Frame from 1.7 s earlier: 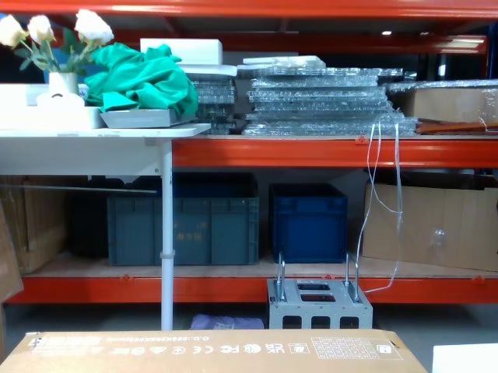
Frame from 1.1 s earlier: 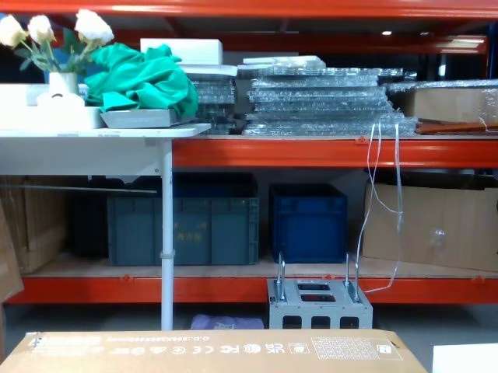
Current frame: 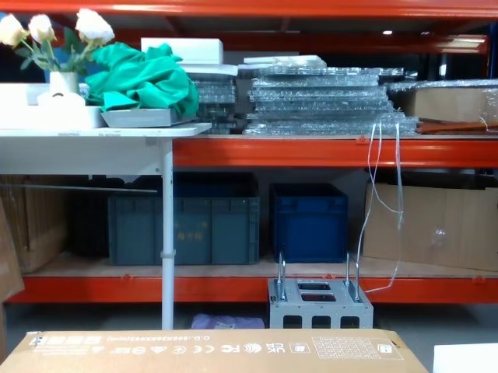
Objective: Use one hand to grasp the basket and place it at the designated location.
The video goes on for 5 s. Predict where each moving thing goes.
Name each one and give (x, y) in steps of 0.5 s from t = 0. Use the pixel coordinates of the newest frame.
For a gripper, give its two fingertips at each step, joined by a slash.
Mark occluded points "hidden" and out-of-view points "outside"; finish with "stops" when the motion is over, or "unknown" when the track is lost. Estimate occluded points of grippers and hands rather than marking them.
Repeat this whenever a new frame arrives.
clear plastic basket with brown handle: hidden hidden hidden hidden (472, 209) (451, 214) (429, 224) (409, 235) (391, 246) (371, 258) (348, 267)
black two-finger gripper: outside outside outside outside outside outside outside (461, 163)/(465, 158) (428, 172)/(431, 166) (391, 182)/(393, 176) (361, 192)/(358, 185)

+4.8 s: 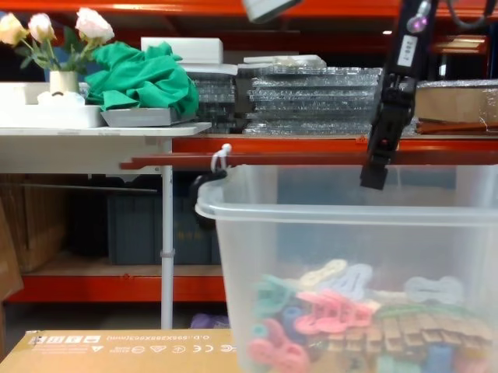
clear plastic basket with brown handle: (358, 264) (336, 273) (321, 294) (324, 312) (331, 330) (343, 343) (347, 347) stops
black two-finger gripper: (372, 186)/(373, 180) (346, 207)/(340, 198) (324, 250)/(317, 240) (333, 284)/(327, 274) (347, 319)/(341, 308) (366, 364)/(359, 352) (379, 371)/(369, 366) (384, 371)/(369, 361) (390, 371)/(367, 353) (396, 371)/(366, 346) (397, 367)/(371, 331)

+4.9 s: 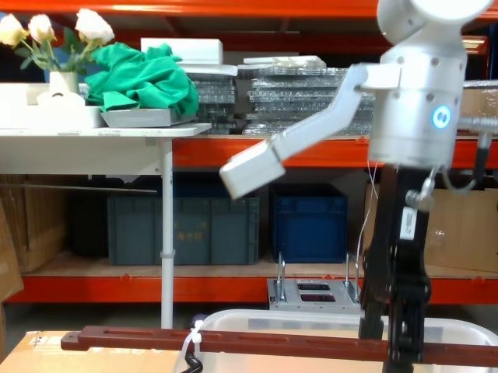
black two-finger gripper: (396, 371)/(370, 339) (403, 341)/(376, 300) (405, 307)/(378, 268) (407, 273)/(380, 235) (409, 252)/(383, 214) (411, 248)/(386, 210) (410, 260)/(385, 221) (401, 289)/(378, 249) (388, 326)/(368, 284) (391, 354)/(368, 311) (396, 362)/(369, 313)

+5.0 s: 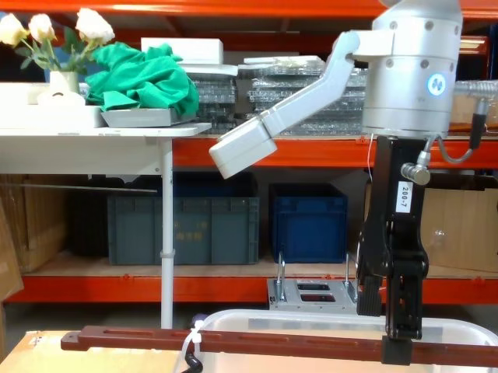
clear plastic basket with brown handle: (347, 347) (347, 347) (347, 347) (347, 347) (347, 347) (347, 347) (347, 347) (347, 347) (347, 346) (350, 331) (355, 311)
black two-finger gripper: (396, 362)/(369, 313) (399, 368)/(368, 334) (402, 371)/(367, 353) (403, 371)/(369, 363) (404, 371)/(370, 370) (402, 371)/(373, 371) (398, 371)/(377, 371) (391, 371)/(382, 371) (391, 371)/(382, 371) (392, 355)/(383, 347) (397, 319)/(388, 307)

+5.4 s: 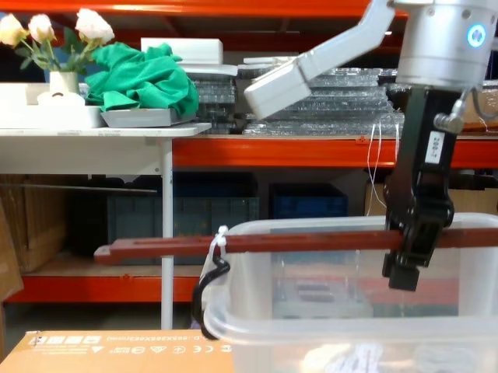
clear plastic basket with brown handle: (360, 297) (374, 277) (388, 257) (410, 255) (434, 258) (457, 261) (472, 239) (483, 212) (490, 196) hidden hidden
black two-finger gripper: (402, 288)/(395, 277) (424, 242)/(417, 232) (445, 196)/(439, 188) outside outside outside outside outside outside outside outside

